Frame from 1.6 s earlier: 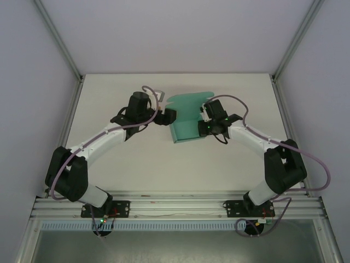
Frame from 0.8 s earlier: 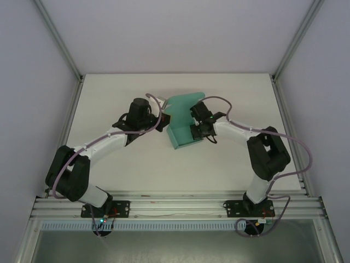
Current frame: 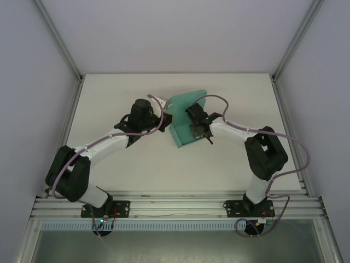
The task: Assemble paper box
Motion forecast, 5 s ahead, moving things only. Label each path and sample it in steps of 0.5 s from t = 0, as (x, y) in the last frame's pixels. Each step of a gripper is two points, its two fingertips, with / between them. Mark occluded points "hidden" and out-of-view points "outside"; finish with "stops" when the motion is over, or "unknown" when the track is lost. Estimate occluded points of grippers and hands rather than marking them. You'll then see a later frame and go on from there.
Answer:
teal paper box: (187, 119) (190, 125) (192, 132) (192, 132) (192, 133) (192, 134) (192, 133) (190, 132) (187, 130) stops
robot's left gripper: (174, 115)/(174, 115) (174, 114)/(175, 115) (180, 125)/(181, 125) (179, 127)/(179, 128) (179, 127)/(179, 128) (180, 128)/(180, 128) (180, 127)/(180, 127) (180, 126)/(180, 127) (176, 123)/(176, 123) stops
robot's right gripper: (197, 130)/(199, 129) (197, 129)/(201, 127) (194, 132)/(209, 125) (201, 143)/(211, 139) (205, 139)/(217, 138) (204, 142)/(211, 143) (200, 140)/(204, 140) (198, 142)/(200, 142) (194, 139)/(195, 139) (194, 139)/(204, 135) (201, 129)/(218, 121)

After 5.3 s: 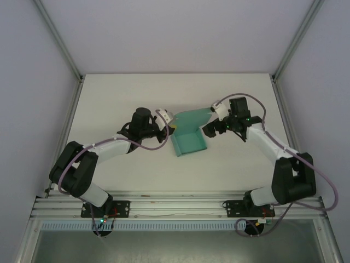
teal paper box: (190, 131) (189, 134) (190, 130) (189, 128) (189, 129) (188, 129) (187, 127) (185, 124) (185, 123) (187, 126) (189, 129)
robot's left gripper: (178, 126)/(178, 126) (178, 127)/(178, 127) (177, 125)/(177, 125) (175, 123)/(176, 124) (175, 124)/(175, 124) (176, 124)/(176, 125) (175, 124)/(175, 124) (173, 121)/(174, 121) (173, 120)/(173, 120) (175, 122)/(176, 122) (177, 125)/(177, 125)
robot's right gripper: (204, 129)/(215, 115) (205, 125)/(207, 118) (207, 130)/(218, 117) (206, 130)/(216, 127) (199, 134)/(203, 134) (193, 138)/(198, 136) (194, 135)/(196, 135) (196, 132)/(197, 132) (193, 133)/(196, 132) (191, 126)/(209, 122) (205, 117)/(218, 105)

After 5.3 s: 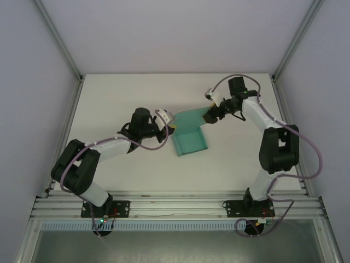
teal paper box: (190, 131) (189, 131) (189, 127) (190, 128) (189, 131) (188, 131) (186, 123) (185, 115) (184, 110) (183, 113) (183, 118)
robot's left gripper: (178, 126)/(178, 126) (177, 124)/(177, 125) (171, 113)/(178, 124) (171, 110)/(176, 120) (169, 111)/(174, 124) (173, 117)/(174, 122) (174, 109)/(174, 109) (172, 99)/(173, 99) (172, 101)/(172, 101) (173, 103)/(173, 103) (173, 119)/(178, 119)
robot's right gripper: (202, 118)/(206, 107) (206, 121)/(207, 120) (207, 121)/(207, 120) (208, 119)/(208, 118) (207, 125)/(207, 124) (206, 123)/(206, 122) (205, 107)/(205, 106) (195, 99)/(196, 99) (192, 99)/(193, 99) (193, 103)/(194, 103) (195, 111)/(195, 111)

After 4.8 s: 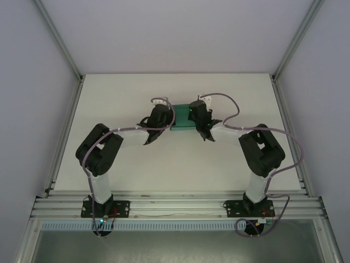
teal paper box: (183, 117) (182, 119) (182, 121) (180, 122) (180, 125) (180, 126) (181, 128) (182, 130) (180, 131) (178, 133) (178, 128)
robot's left gripper: (173, 111)/(175, 111) (163, 118)/(180, 119) (150, 96)/(167, 91) (168, 114)/(176, 111) (170, 117)/(175, 115) (169, 118)/(175, 116) (169, 119)/(175, 117) (170, 121)/(175, 121) (169, 123)/(171, 122) (167, 123)/(168, 122) (162, 119)/(172, 117)
robot's right gripper: (194, 108)/(195, 108) (194, 112)/(195, 112) (193, 114)/(194, 114) (191, 126)/(195, 124) (192, 136)/(207, 131) (193, 125)/(211, 123) (187, 128)/(199, 128) (191, 126)/(198, 126) (189, 124)/(202, 127) (185, 127)/(194, 132) (184, 124)/(188, 127)

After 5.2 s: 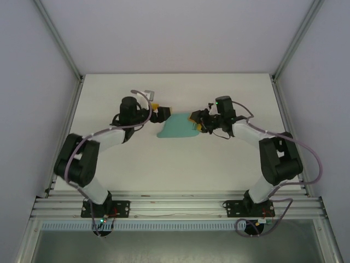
teal paper box: (178, 126) (188, 128) (189, 130) (188, 135) (186, 139) (185, 143) (185, 143) (185, 143) (185, 142) (185, 140) (184, 139)
robot's left gripper: (161, 104)/(173, 109) (178, 122)/(181, 144) (175, 122)/(177, 138) (177, 126)/(178, 135) (175, 133)/(176, 141) (175, 141)/(176, 149) (176, 141)/(176, 148) (176, 140)/(176, 147) (176, 139)/(177, 147) (176, 137)/(178, 146) (175, 126)/(180, 144)
robot's right gripper: (187, 120)/(191, 124) (193, 122)/(196, 128) (194, 125)/(197, 132) (191, 122)/(197, 135) (210, 107)/(224, 118) (205, 125)/(217, 118) (197, 132)/(200, 127) (199, 133)/(200, 132) stops

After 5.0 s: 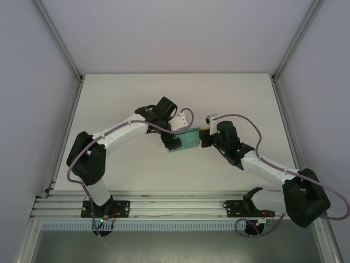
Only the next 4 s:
robot's left gripper: (175, 126)/(180, 143) (157, 126)/(168, 136) (162, 130)/(167, 134) (163, 133)/(163, 133) (165, 132)/(166, 132) stops
robot's right gripper: (197, 131)/(198, 131) (195, 129)/(195, 129) (192, 130)/(193, 130) (191, 130)/(191, 130) (193, 133)/(193, 133) (193, 134)/(193, 134) (193, 136)/(194, 136) (189, 131)/(203, 128) (190, 128)/(201, 127)

